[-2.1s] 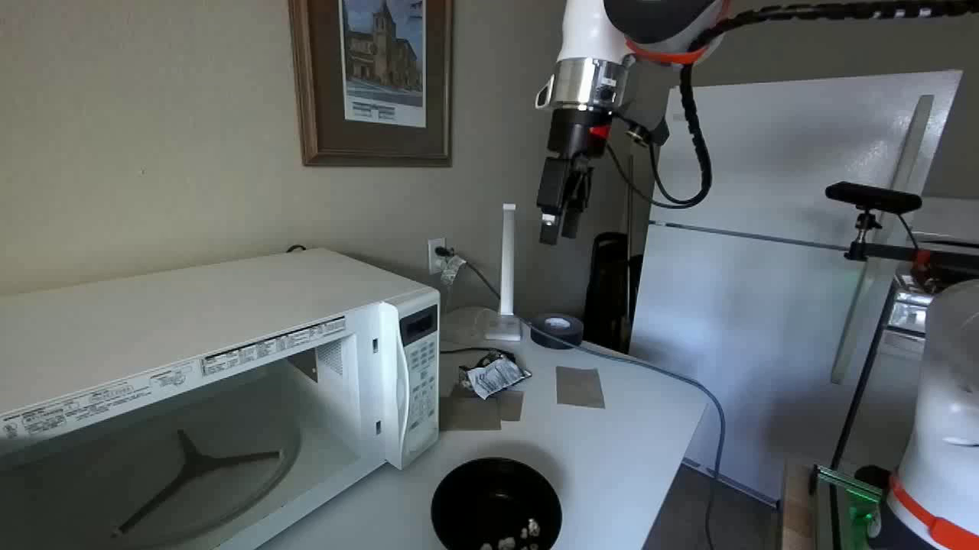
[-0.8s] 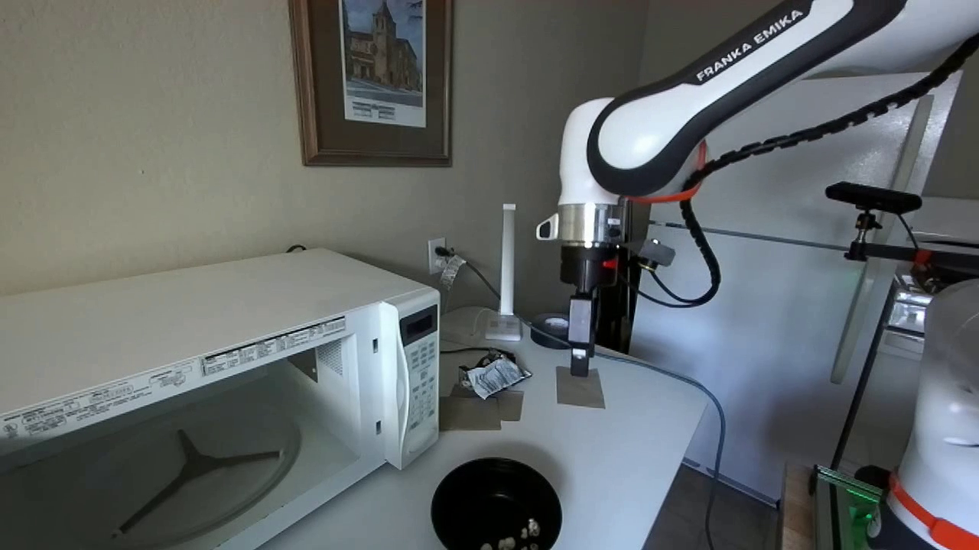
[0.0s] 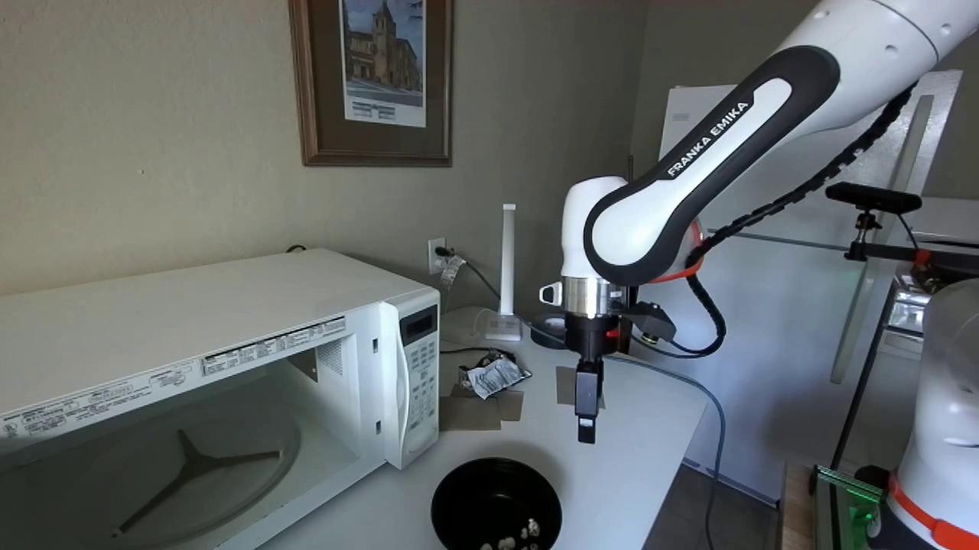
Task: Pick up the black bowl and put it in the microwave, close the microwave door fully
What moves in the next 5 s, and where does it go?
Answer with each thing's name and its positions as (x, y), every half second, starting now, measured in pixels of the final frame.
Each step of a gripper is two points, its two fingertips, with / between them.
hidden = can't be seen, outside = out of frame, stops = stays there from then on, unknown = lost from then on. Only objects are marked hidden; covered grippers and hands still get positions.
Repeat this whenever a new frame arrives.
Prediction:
black bowl: (496, 509) (496, 509) (496, 509) (495, 509) (494, 510) (480, 517) (442, 529) (375, 516) (363, 510) (322, 491) (277, 489)
gripper: (591, 416)/(588, 442) (589, 437)/(581, 464) (571, 476)/(554, 502) (544, 485)/(525, 501) (531, 491)/(526, 495) (522, 490)/(519, 492) (490, 509)/(487, 510) (436, 499)/(432, 498) (425, 495)/(421, 495) (390, 476)/(385, 475) (352, 480)/(347, 479)

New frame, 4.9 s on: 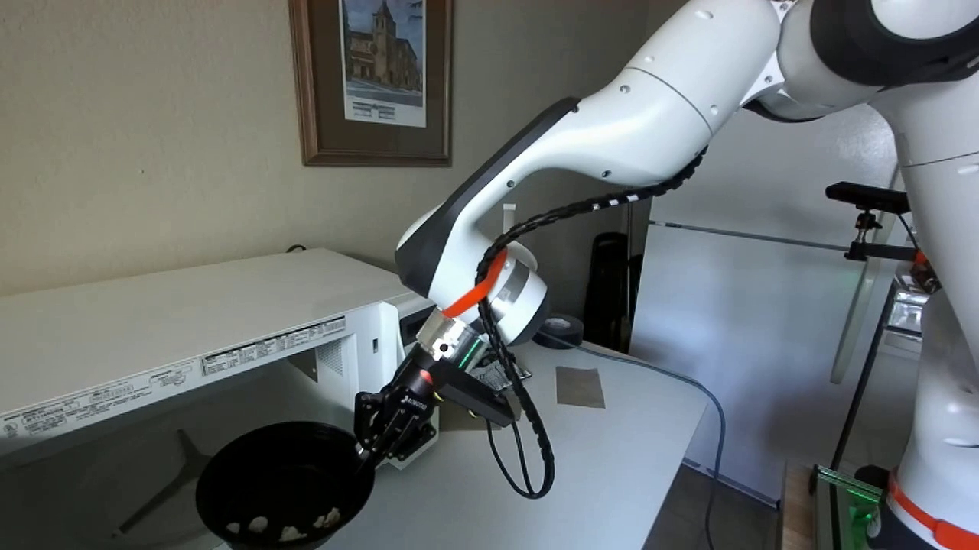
black bowl: (284, 489) (256, 489) (240, 479) (225, 479) (211, 485) (198, 489) (190, 490) stops
gripper: (360, 477)/(355, 476) (332, 483)/(327, 481) (314, 477)/(309, 474) (300, 488)/(295, 485) (281, 495)/(276, 492) (267, 497)/(260, 493) (266, 482)/(231, 455) (280, 488)/(230, 451) (291, 493)/(235, 461) (333, 502)/(272, 485) (343, 458)/(286, 456)

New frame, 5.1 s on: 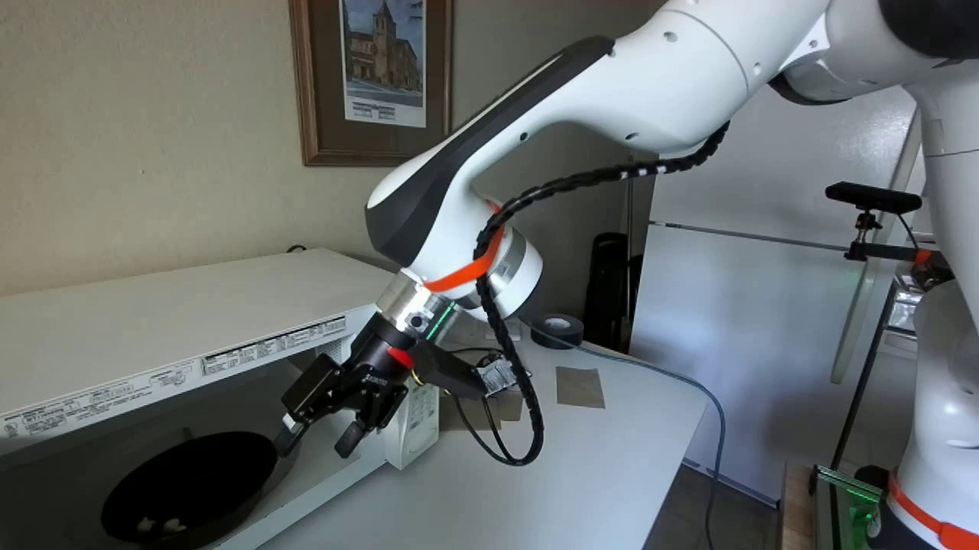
gripper: (339, 454)/(283, 453) (293, 452)/(239, 462) (283, 456)/(234, 481) (170, 430)/(115, 476) outside outside outside outside outside outside outside

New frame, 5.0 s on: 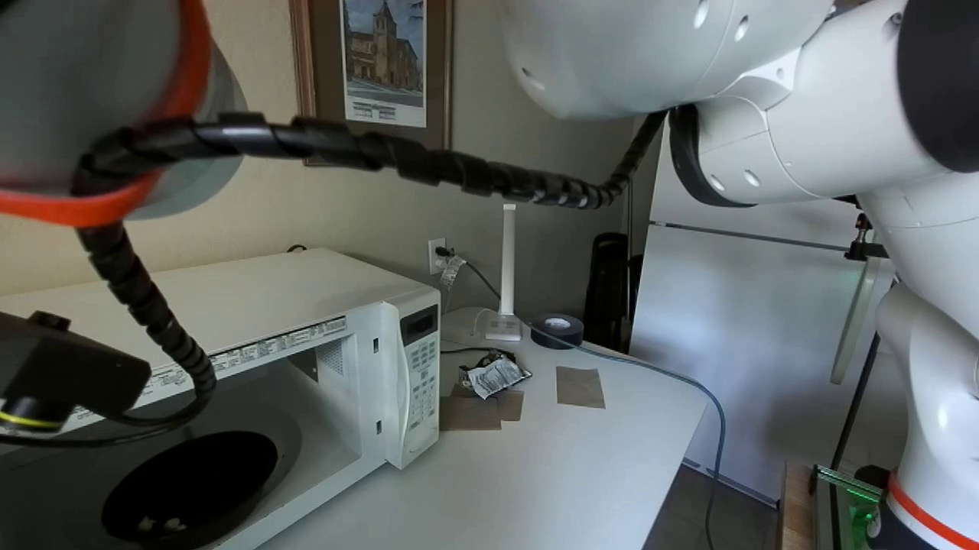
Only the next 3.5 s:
white microwave door: hidden hidden hidden (131, 514) (183, 476) (211, 455) stops
gripper: outside outside outside (155, 509)/outside (268, 447)/(256, 511) (292, 391)/(257, 451) (326, 316)/(291, 362) (373, 283)/(343, 321)

